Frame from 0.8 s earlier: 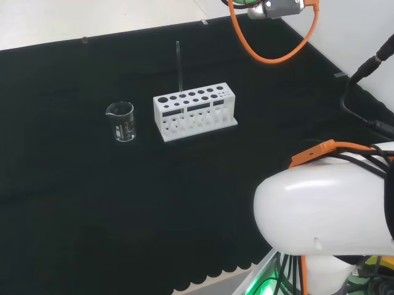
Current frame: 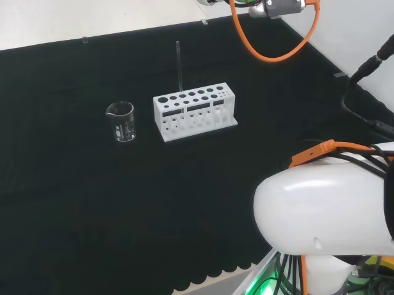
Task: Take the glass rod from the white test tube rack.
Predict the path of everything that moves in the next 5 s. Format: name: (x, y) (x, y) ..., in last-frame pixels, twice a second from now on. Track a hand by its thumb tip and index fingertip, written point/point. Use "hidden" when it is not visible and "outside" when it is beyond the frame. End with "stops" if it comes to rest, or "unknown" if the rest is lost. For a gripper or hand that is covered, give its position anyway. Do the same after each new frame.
robot's hand: outside outside outside outside outside outside outside outside outside outside (168, 11)

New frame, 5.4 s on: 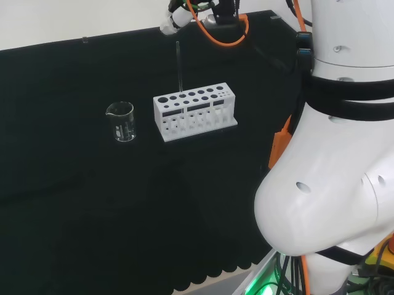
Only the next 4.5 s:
clear glass rod: (180, 82) (180, 82) (180, 82) (180, 82) (180, 82) (180, 82) (180, 82) (179, 81) (180, 72) (181, 59)
robot hand with white fingertips: (165, 30)/(169, 17) (166, 40)/(169, 27) (170, 50)/(169, 36) (174, 57)/(169, 42) (177, 58)/(171, 47) (177, 60)/(171, 51) (175, 60)/(170, 52) (175, 58)/(169, 50) (179, 49)/(173, 41) (180, 36)/(175, 27)

